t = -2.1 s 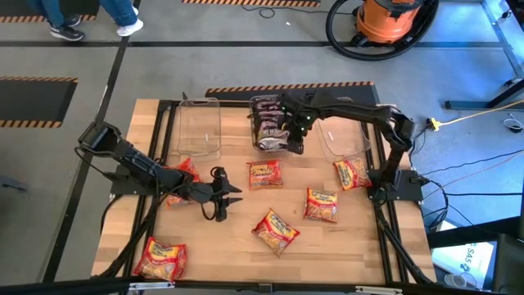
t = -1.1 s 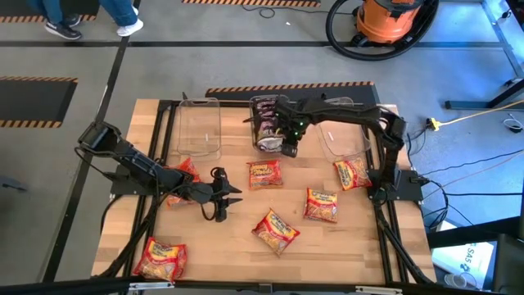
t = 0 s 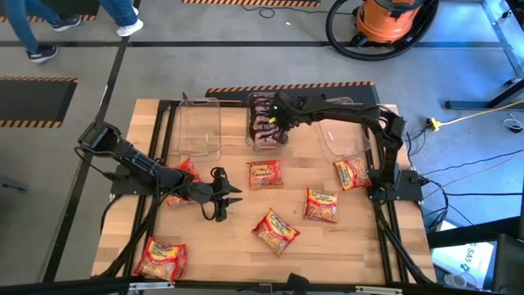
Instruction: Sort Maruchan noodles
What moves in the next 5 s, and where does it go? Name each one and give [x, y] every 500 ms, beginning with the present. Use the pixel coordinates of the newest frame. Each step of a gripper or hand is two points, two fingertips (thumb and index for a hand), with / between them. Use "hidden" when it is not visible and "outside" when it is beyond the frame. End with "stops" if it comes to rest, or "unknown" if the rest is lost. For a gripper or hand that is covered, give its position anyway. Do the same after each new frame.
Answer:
robot's left gripper: [242, 192]/[243, 199] [242, 192]/[243, 199] [243, 193]/[244, 199] [257, 217]/[257, 224] [270, 237]/[270, 244] [266, 241]/[265, 248] [266, 236]/[267, 242] [268, 233]/[269, 239] [271, 229]/[272, 235] [269, 232]/[269, 239] [257, 232]/[257, 239]
robot's right gripper: [280, 123]/[280, 123] [277, 129]/[279, 123] [285, 150]/[287, 139] [292, 205]/[292, 194] [285, 222]/[286, 209] [282, 225]/[285, 214] [281, 233]/[282, 223] [278, 230]/[282, 221] [270, 234]/[274, 226] stops

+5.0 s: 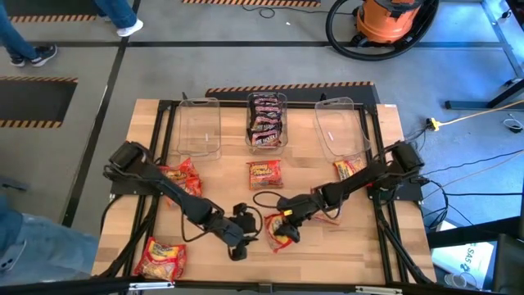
red and yellow Maruchan noodle packet: [279, 230] [294, 204] [308, 178] [329, 159] [339, 153] [319, 160] [301, 208] [293, 228] [287, 228] [286, 225] [282, 222]
robot's left gripper: [258, 233]/[258, 239] [255, 235]/[255, 242] [256, 234]/[256, 242] [256, 233]/[256, 240] [257, 232]/[257, 239] [258, 231]/[258, 238] [267, 219]/[268, 228] [279, 208]/[280, 225] [283, 219]/[282, 236] [281, 225]/[280, 235] [279, 217]/[279, 222]
robot's right gripper: [273, 234]/[274, 229] [286, 217]/[285, 211] [301, 186]/[302, 179] [323, 164]/[325, 158] [333, 154]/[337, 148] [313, 162]/[316, 156] [297, 213]/[296, 206] [292, 235]/[290, 227] [286, 236]/[283, 228] [283, 234]/[280, 226] [310, 226]/[308, 211]

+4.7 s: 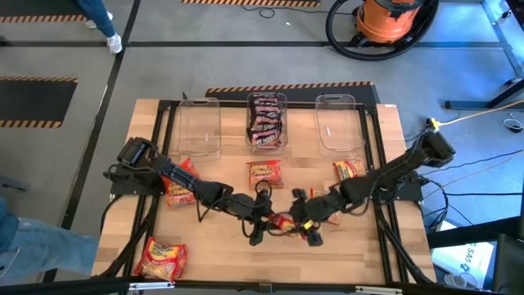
red and yellow Maruchan noodle packet: [287, 224] [280, 217] [277, 202] [276, 209] [279, 222] [279, 225] [278, 225] [278, 225] [280, 224] [282, 211] [298, 173]
robot's left gripper: [281, 223]/[280, 230] [279, 215]/[280, 218] [271, 204]/[271, 208] [265, 206]/[266, 211] [268, 234]/[268, 238] [270, 230]/[270, 234] [270, 230]/[270, 234] [270, 229]/[271, 233] [272, 228]/[273, 233] [263, 226]/[264, 231] [258, 227]/[257, 231]
robot's right gripper: [289, 234]/[286, 221] [307, 221]/[308, 204] [298, 215]/[301, 200] [292, 210]/[295, 196] [291, 202]/[294, 187] [286, 217]/[292, 206] [278, 224]/[284, 214] [273, 232]/[278, 223] [272, 224]/[278, 217] [275, 222]/[277, 217] [291, 177]/[292, 172]

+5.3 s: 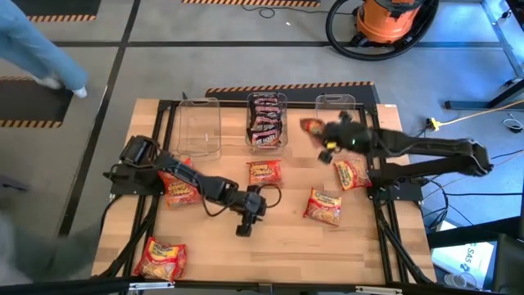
red and yellow Maruchan noodle packet: [318, 131] [334, 107] [336, 114] [331, 116] [331, 114] stops
red and yellow Maruchan noodle packet: [323, 207] [323, 207] [323, 207] [323, 207] [323, 207] [323, 207] [323, 207] [323, 207] [323, 207] [312, 214] [296, 220]
human hand: outside outside [373, 287]/[379, 277] [369, 284]/[375, 275] [366, 273]/[373, 263] outside outside outside outside outside outside
robot's left gripper: [263, 216]/[262, 221] [263, 215]/[262, 219] [263, 216]/[262, 221] [266, 214]/[265, 218] [266, 215]/[265, 219] [266, 215]/[264, 220] [266, 216]/[265, 220] [270, 214]/[269, 219] [282, 220]/[282, 224] [282, 220]/[281, 224] [282, 225]/[282, 229]
robot's right gripper: [313, 134]/[316, 129] [335, 109]/[337, 103] [335, 118]/[335, 113] [325, 116]/[327, 111] [326, 114]/[328, 108] [330, 107]/[334, 97] [329, 112]/[332, 100] [318, 136]/[323, 126] [329, 194]/[331, 185] [330, 213]/[332, 207] [302, 219]/[304, 213]

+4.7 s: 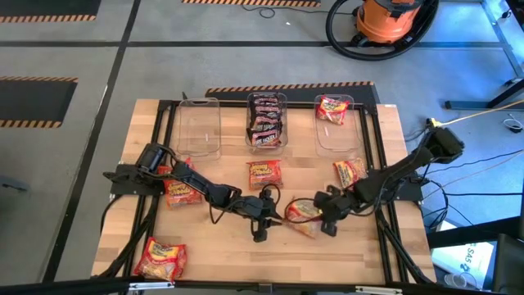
red and yellow Maruchan noodle packet: [304, 218] [291, 222] [291, 223] [292, 222] [292, 221] [292, 222] [292, 220] [302, 198] [320, 160] [339, 120] [335, 120]
robot's left gripper: [282, 220]/[282, 224] [282, 231]/[282, 235] [277, 231]/[277, 236] [277, 229]/[277, 233] [277, 227]/[277, 231] [278, 225]/[278, 229] [277, 225]/[278, 230] [267, 224]/[267, 228] stops
robot's right gripper: [316, 219]/[317, 213] [298, 213]/[300, 204] [291, 216]/[293, 204] [290, 217]/[293, 207] [287, 226]/[289, 216] [289, 229]/[291, 220] [289, 225]/[290, 223] [299, 209]/[299, 207] [326, 147]/[327, 144] [338, 119]/[339, 116] [335, 124]/[335, 121]

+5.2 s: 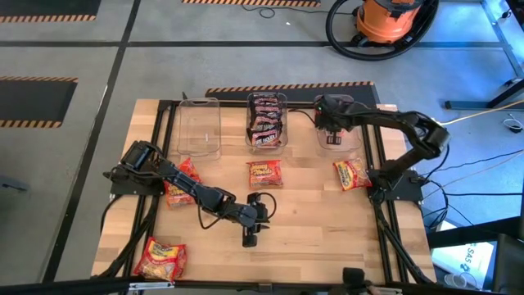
red and yellow Maruchan noodle packet: [352, 174] [352, 174] [352, 174] [352, 174] [353, 174] [335, 186] [306, 201] [303, 203] [304, 211] [305, 218] [302, 225]
robot's left gripper: [269, 223]/[269, 227] [270, 223]/[270, 228] [270, 225]/[269, 229] [269, 225]/[269, 230] [270, 227]/[269, 231] [270, 226]/[270, 230] [279, 222]/[279, 226] [291, 210]/[292, 214] [289, 204]/[290, 208] [292, 224]/[291, 228] [282, 201]/[283, 205]
robot's right gripper: [330, 124]/[331, 121] [331, 121]/[333, 111] [333, 121]/[336, 108] [336, 161]/[339, 153] [352, 173]/[352, 172] [331, 188]/[332, 187] [310, 199]/[310, 198] [322, 201]/[322, 200] [306, 235]/[306, 234] [320, 209]/[320, 208] [311, 231]/[312, 225]

